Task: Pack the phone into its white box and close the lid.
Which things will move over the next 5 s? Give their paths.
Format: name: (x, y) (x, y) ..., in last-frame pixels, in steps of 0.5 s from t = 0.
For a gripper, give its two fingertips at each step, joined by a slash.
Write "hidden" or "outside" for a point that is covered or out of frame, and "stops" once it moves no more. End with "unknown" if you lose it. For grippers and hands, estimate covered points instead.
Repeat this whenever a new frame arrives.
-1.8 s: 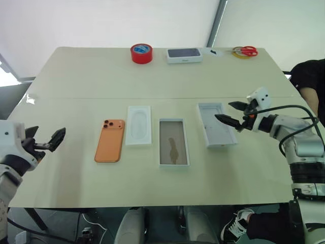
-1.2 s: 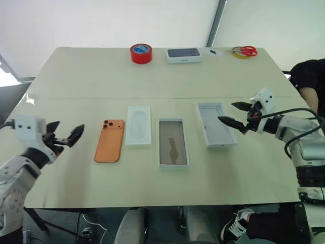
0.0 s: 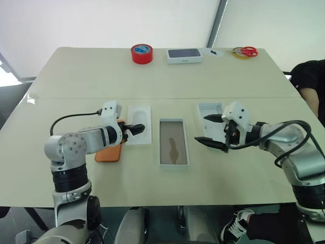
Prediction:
white insert tray: (139, 126) (141, 126) (140, 124) (136, 120) (123, 108) (147, 110) (160, 127) (159, 130) stops
white box base with brown interior: (174, 143) (174, 143) (174, 143) (174, 141) (164, 135) (161, 133) stops
left gripper: (145, 127)/(133, 127) (138, 128)/(136, 132) (133, 126)/(134, 130) (128, 122)/(129, 126) (115, 110)/(115, 113) (139, 114)/(139, 120) (151, 128)/(152, 135) (139, 123)/(131, 125) (127, 126)/(112, 122) (122, 146)/(108, 136) (110, 140)/(94, 135)
right gripper: (194, 138)/(204, 117) (190, 146)/(197, 124) (179, 172)/(182, 146) (173, 167)/(175, 158) (161, 158)/(162, 150) (179, 140)/(185, 118) (182, 136)/(189, 116) (175, 125)/(179, 115) (165, 119)/(166, 116) (155, 125)/(156, 123) (146, 122)/(147, 120)

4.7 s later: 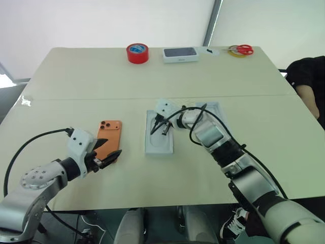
orange phone: (107, 142) (107, 142) (107, 142) (115, 141) (115, 140) (116, 139) (116, 138) (122, 131) (149, 121) (159, 127) (161, 129)
left gripper: (122, 150)/(108, 140) (103, 133)/(84, 132) (111, 140)/(96, 145) (121, 138)/(109, 143) (120, 137)/(112, 142) (118, 137)/(113, 140) (116, 136)/(113, 139) (119, 129)/(117, 132) (146, 119)/(143, 122) (155, 124)/(152, 127) (146, 121)/(144, 124)
right gripper: (154, 126)/(155, 124) (141, 120)/(142, 118) (124, 148)/(125, 146) (122, 147)/(123, 144) (123, 147)/(123, 144) (124, 147)/(125, 144) (125, 146)/(126, 144) (151, 124)/(152, 122) (190, 122)/(190, 121) (194, 120)/(194, 119) (193, 121)/(193, 120)

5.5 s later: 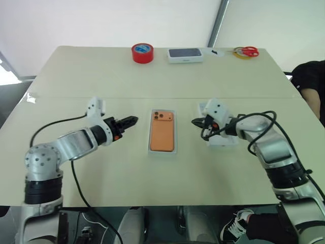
orange phone: (162, 131) (162, 131) (172, 133) (201, 140) stops
white insert tray: (162, 131) (162, 131) (173, 133) (201, 140) stops
white box base with brown interior: (162, 133) (162, 133) (173, 135) (202, 142) stops
white box lid with phone picture: (217, 125) (217, 125) (219, 126) (225, 124) (225, 124) (226, 120) (229, 113) (231, 106) (200, 108) (176, 135) (191, 136)
left gripper: (138, 118)/(136, 121) (144, 130)/(143, 133) (158, 135)/(157, 138) (186, 143)/(185, 145) (171, 138)/(169, 140) (163, 136)/(161, 139) (163, 140)/(162, 142) (163, 143)/(162, 145) (156, 132)/(155, 134) (161, 131)/(160, 133) (185, 131)/(184, 132)
right gripper: (191, 122)/(192, 120) (176, 130)/(177, 128) (184, 132)/(185, 130) (212, 138)/(213, 136) (220, 144)/(225, 132) (219, 129)/(227, 119) (220, 119)/(225, 114) (220, 109)/(222, 109) (192, 107)/(194, 109) (168, 131)/(170, 132) (205, 119)/(206, 121)

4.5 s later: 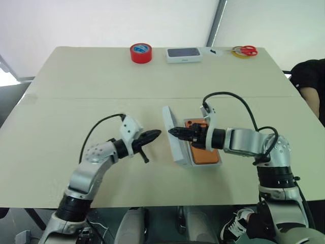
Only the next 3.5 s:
white box lid with phone picture: (176, 135) (191, 136) (198, 139) (201, 141) (204, 141) stops
left gripper: (161, 131)/(160, 133) (185, 131)/(184, 132) (174, 133)/(173, 135) (176, 141)/(174, 143) (188, 144)/(186, 146) (187, 137)/(186, 139) (188, 134)/(187, 136) (197, 137)/(195, 139)
right gripper: (168, 131)/(170, 132) (205, 119)/(206, 121) (213, 126)/(214, 125) (215, 135)/(215, 132) (216, 140)/(217, 137) (219, 139)/(220, 136) (218, 144)/(219, 142) (212, 156)/(213, 155)

